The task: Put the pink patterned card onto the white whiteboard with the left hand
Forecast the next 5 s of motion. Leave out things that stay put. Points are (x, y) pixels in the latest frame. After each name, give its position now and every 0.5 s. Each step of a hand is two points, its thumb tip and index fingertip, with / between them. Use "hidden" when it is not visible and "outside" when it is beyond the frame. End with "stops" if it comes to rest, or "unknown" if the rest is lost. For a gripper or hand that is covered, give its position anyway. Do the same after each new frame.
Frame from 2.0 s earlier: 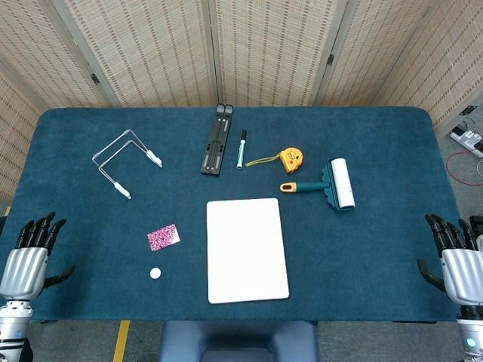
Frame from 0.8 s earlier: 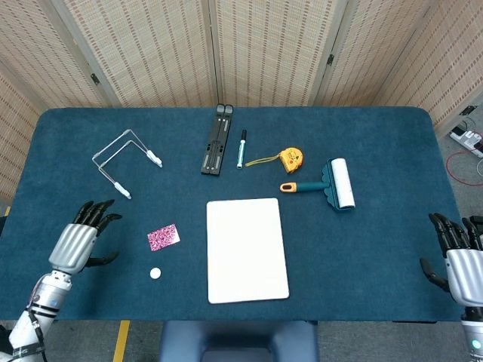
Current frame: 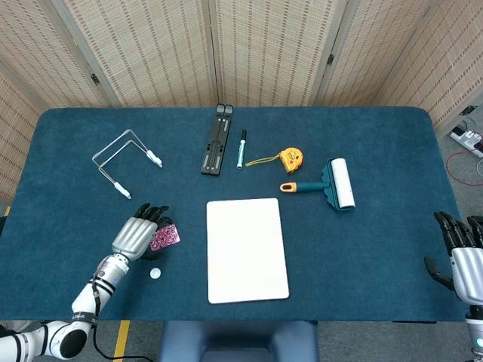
pink patterned card: (163, 237) (163, 237) (163, 237) (163, 236) (161, 235) (161, 235) (166, 236) (204, 240) (230, 245) (236, 247) (236, 247)
left robot hand: (161, 254)/(171, 222) (168, 252)/(174, 222) (170, 251)/(175, 224) (162, 249)/(167, 223) (157, 246)/(159, 222) (158, 247)/(161, 222) (162, 248)/(167, 223) (197, 251)/(206, 227) (221, 254)/(232, 233) (226, 254)/(244, 222) (195, 254)/(212, 228)

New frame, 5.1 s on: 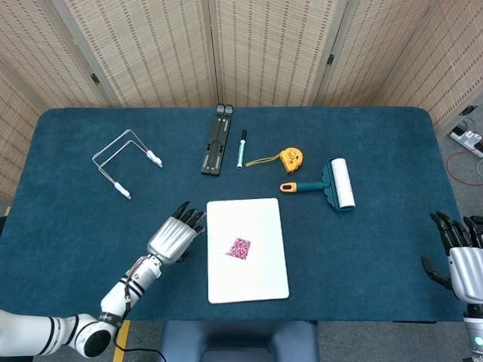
small round white magnet: (155, 273) (155, 273) (155, 273) (155, 273) (155, 273) (155, 272) (167, 256) (211, 254) (234, 248) stops
left robot hand: (188, 254)/(204, 229) (155, 275)/(168, 252) (148, 283)/(160, 262) (153, 279)/(163, 262) (153, 278)/(162, 265) (154, 278)/(162, 265) (165, 262)/(174, 248) (208, 260)/(219, 246) (232, 254)/(243, 240) (235, 253)/(248, 236) (205, 241)/(221, 209)
right robot hand: (423, 257)/(431, 214) (417, 257)/(423, 213) (415, 258)/(421, 215) (419, 260)/(426, 216) (419, 261)/(426, 217) (420, 262)/(427, 218) (421, 262)/(428, 218) (426, 261)/(434, 217) (430, 260)/(438, 216) (432, 260)/(441, 216) (428, 258)/(436, 214)

